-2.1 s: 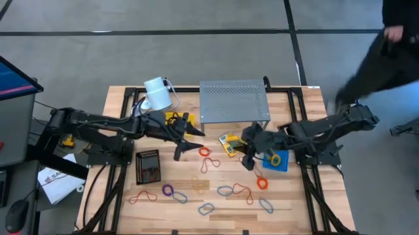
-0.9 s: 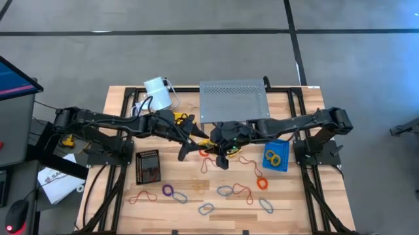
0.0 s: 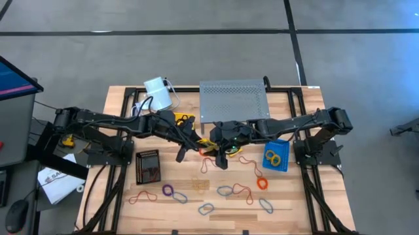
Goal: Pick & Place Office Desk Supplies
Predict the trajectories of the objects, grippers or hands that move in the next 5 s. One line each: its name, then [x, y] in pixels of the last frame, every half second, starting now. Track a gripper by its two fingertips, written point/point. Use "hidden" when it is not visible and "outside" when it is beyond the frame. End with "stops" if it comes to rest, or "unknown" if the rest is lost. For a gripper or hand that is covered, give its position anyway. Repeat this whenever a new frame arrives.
small yellow box: [206, 144] [207, 140] [198, 130] [190, 121] [185, 115] [180, 114] [181, 117] [181, 119] stops
robot's left gripper: [208, 145]/[207, 146] [204, 139]/[204, 140] [187, 130]/[187, 131] [185, 118]/[185, 119] [179, 111]/[179, 112] [175, 116]/[176, 116] [179, 119]/[179, 119] [181, 121]/[182, 122] [181, 121]/[182, 122] [180, 122]/[181, 123] [177, 122]/[180, 125]
robot's right gripper: [203, 154]/[204, 147] [206, 150]/[208, 139] [238, 135]/[243, 124] [261, 144]/[266, 136] [261, 152]/[267, 144] stops

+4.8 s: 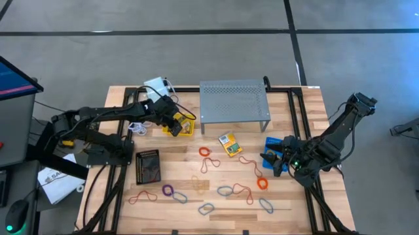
robot's left gripper: [178, 122]/[180, 125] [173, 121]/[176, 125] [167, 123]/[171, 129] [170, 121]/[173, 128] [178, 126]/[179, 131] [179, 129]/[177, 135] [181, 134]/[179, 139] [181, 140]/[179, 146] stops
robot's right gripper: [261, 154]/[266, 146] [261, 156]/[266, 148] [261, 156]/[266, 148] [261, 156]/[265, 148] [260, 157]/[264, 149] [249, 153]/[253, 142] [246, 148]/[250, 137] [243, 160]/[247, 150] [248, 163]/[252, 157] [249, 163]/[253, 153] [247, 167]/[250, 158]

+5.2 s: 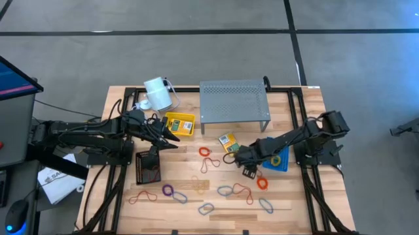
red rubber band: [251, 165] [251, 165] [251, 166] [250, 165] [240, 160] [228, 163] [220, 167] [211, 170] [205, 172] stops
robot's left gripper: [180, 141]/[178, 147] [180, 141]/[178, 147] [180, 141]/[178, 147] [180, 141]/[178, 147] [183, 139]/[181, 144] [193, 143]/[190, 154] [201, 145]/[197, 157] [208, 154]/[204, 167] [206, 159]/[202, 170] [202, 169]/[202, 169] [201, 170]/[201, 170]
robot's right gripper: [250, 165]/[254, 157] [251, 164]/[253, 157] [252, 160]/[252, 160] [250, 160]/[250, 160] [241, 160]/[241, 160] [229, 163]/[229, 163] [220, 165]/[220, 165] [209, 170]/[209, 170] [206, 173]/[206, 173] stops

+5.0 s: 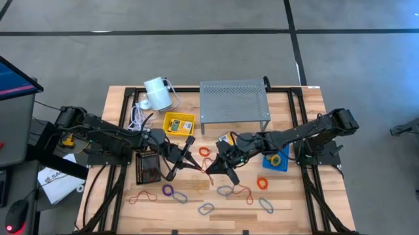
red rubber band: [207, 172] [201, 161] [170, 155] [160, 160] [156, 163] [151, 165] [148, 168] [149, 169] [150, 171] hidden [149, 172]
robot's left gripper: [201, 170]/[201, 170] [198, 158]/[198, 158] [169, 154]/[169, 154] [158, 158]/[158, 158] [151, 161]/[151, 161] [142, 162]/[142, 162] [144, 159]/[144, 160] [144, 162]/[144, 168] [158, 172]/[156, 180] [156, 192]/[153, 197] [152, 199]/[147, 204]
robot's right gripper: [206, 173]/[206, 172] [206, 173]/[205, 164] [219, 158]/[221, 150] [242, 143]/[245, 137] [243, 146]/[246, 140] [245, 147]/[248, 142] [245, 149]/[248, 144] stops

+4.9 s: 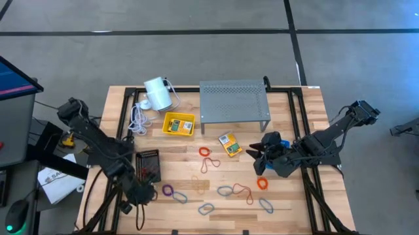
red rubber band: [143, 196] [143, 196] hidden hidden hidden hidden hidden hidden hidden [146, 168] [145, 169]
robot's left gripper: [151, 200]/[146, 205] [153, 198]/[148, 202] [155, 195]/[150, 199] [156, 197]/[152, 201] [156, 197]/[153, 199] [154, 199]/[154, 199] [151, 200]/[151, 200] [156, 198]/[156, 198] [151, 182]/[151, 182] [145, 166]/[145, 166] [143, 162]/[143, 162]
robot's right gripper: [246, 151]/[250, 146] [246, 151]/[250, 146] [246, 151]/[250, 146] [242, 156]/[245, 151] [242, 157]/[246, 152] [242, 160]/[246, 155] stops

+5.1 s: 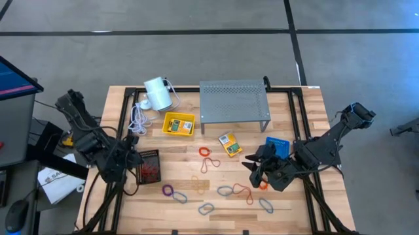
purple hair tie: [168, 190] [168, 190] [168, 190] [168, 190] [168, 190] [168, 190] [168, 190] [168, 190] [172, 189] [178, 185] [185, 158]
robot's left gripper: [144, 162]/[144, 162] [145, 165]/[145, 165] [145, 163]/[145, 166] [146, 161]/[143, 170] [165, 188]/[160, 198] [165, 191]/[160, 199] [166, 189]/[161, 196] [166, 194]/[164, 197] [164, 202]/[164, 202] [176, 194]/[176, 194] [181, 154]/[181, 154]
robot's right gripper: [242, 163]/[245, 158] [243, 167]/[245, 162] [241, 170]/[244, 165] [241, 170]/[244, 165] [241, 170]/[243, 164] [241, 170]/[243, 164] [241, 170]/[243, 165] [240, 170]/[243, 165] [240, 171]/[243, 165] [238, 166]/[240, 160] [219, 153]/[220, 145]

